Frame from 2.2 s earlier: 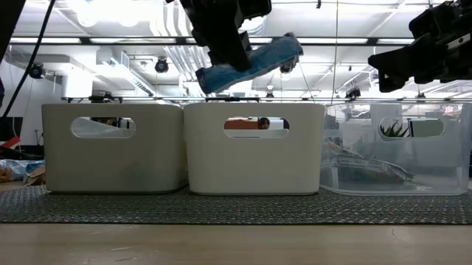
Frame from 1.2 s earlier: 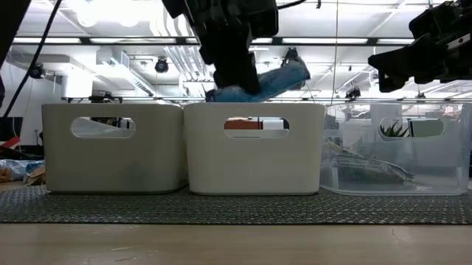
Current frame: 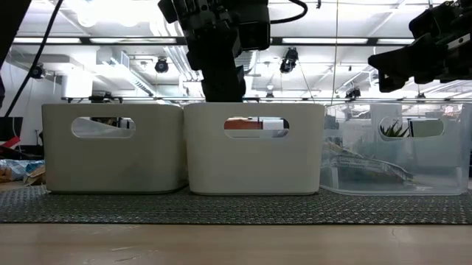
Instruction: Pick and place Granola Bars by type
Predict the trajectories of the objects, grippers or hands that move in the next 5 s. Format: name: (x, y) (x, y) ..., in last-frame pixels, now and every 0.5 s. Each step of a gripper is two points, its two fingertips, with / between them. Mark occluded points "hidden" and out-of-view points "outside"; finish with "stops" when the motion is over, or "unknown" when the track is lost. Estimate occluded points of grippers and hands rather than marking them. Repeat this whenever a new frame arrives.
robot's left gripper: (247, 89)/(245, 81) (244, 92)/(242, 82) (232, 54)/(232, 54) (174, 65)/(174, 65) (147, 90)/(147, 90) (138, 99)/(138, 99) (121, 93)/(121, 93) (106, 103)/(106, 103) (101, 106)/(101, 106) (98, 115)/(91, 113) (108, 129)/(97, 128)

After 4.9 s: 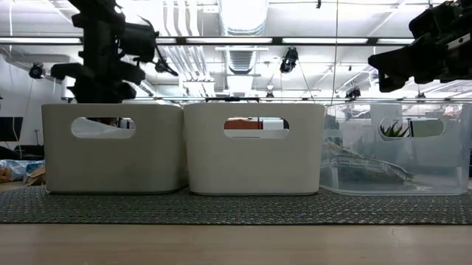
robot's left gripper: (110, 126)/(100, 125) (107, 145)/(96, 145) (100, 158)/(88, 159) (99, 165)/(86, 167) (100, 169)/(88, 170) (96, 176)/(85, 177) (93, 176)/(88, 177) (95, 174)/(90, 175) (103, 163)/(99, 164) (125, 125)/(122, 124) (143, 97)/(140, 95)

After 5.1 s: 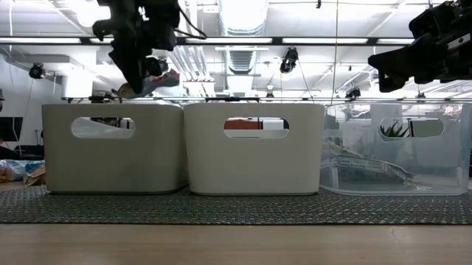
light blue and red granola bar: (147, 85) (169, 62) (171, 67) (173, 71) (166, 87) (155, 107) (154, 112) (155, 115) hidden hidden hidden
robot's left gripper: (143, 94)/(141, 92) (165, 70)/(162, 67) (171, 64)/(167, 59) (168, 76)/(165, 71) (160, 91)/(157, 87) (151, 109)/(148, 105) (154, 116)/(152, 113) (154, 116)/(152, 114) (154, 117)/(151, 113) (152, 115)/(149, 112) (138, 95)/(137, 95)

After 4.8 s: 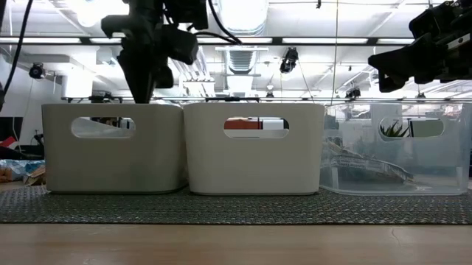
robot's left gripper: (148, 105)/(148, 105) (127, 79)/(127, 79) (92, 105)/(92, 105) (98, 109)/(91, 108) (105, 116)/(91, 115) (102, 142)/(87, 142) (93, 156)/(77, 156) (96, 166)/(81, 167) (95, 176)/(80, 177) (94, 178)/(81, 179) (89, 178)/(85, 179)

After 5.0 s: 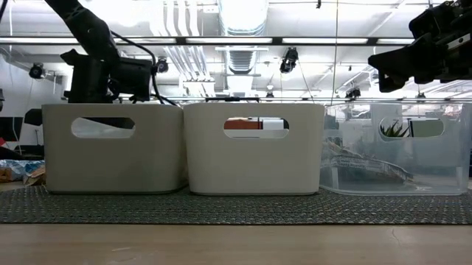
light blue and red granola bar: hidden hidden hidden (121, 94) (133, 73) (161, 59) (164, 57) (153, 68) (142, 86) (137, 94) (139, 95)
robot's left gripper: (89, 178)/(85, 179) (88, 173)/(84, 173) (100, 143)/(96, 143) (135, 99)/(133, 98) (138, 84)/(137, 80) (177, 55)/(175, 50) (183, 51)/(181, 46) (172, 67)/(170, 60) (159, 86)/(158, 81) (154, 98)/(152, 93) (156, 100)/(154, 95)

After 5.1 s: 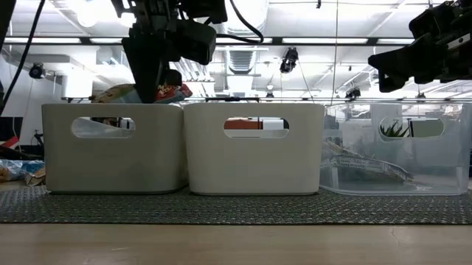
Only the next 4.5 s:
robot's left gripper: (156, 100)/(154, 95) (160, 101)/(157, 91) (161, 104)/(157, 90) (160, 97)/(156, 85) (157, 63)/(157, 63) (128, 71)/(128, 71) (97, 86)/(97, 86) (86, 63)/(86, 63) (65, 56)/(65, 56) (56, 87)/(56, 87)

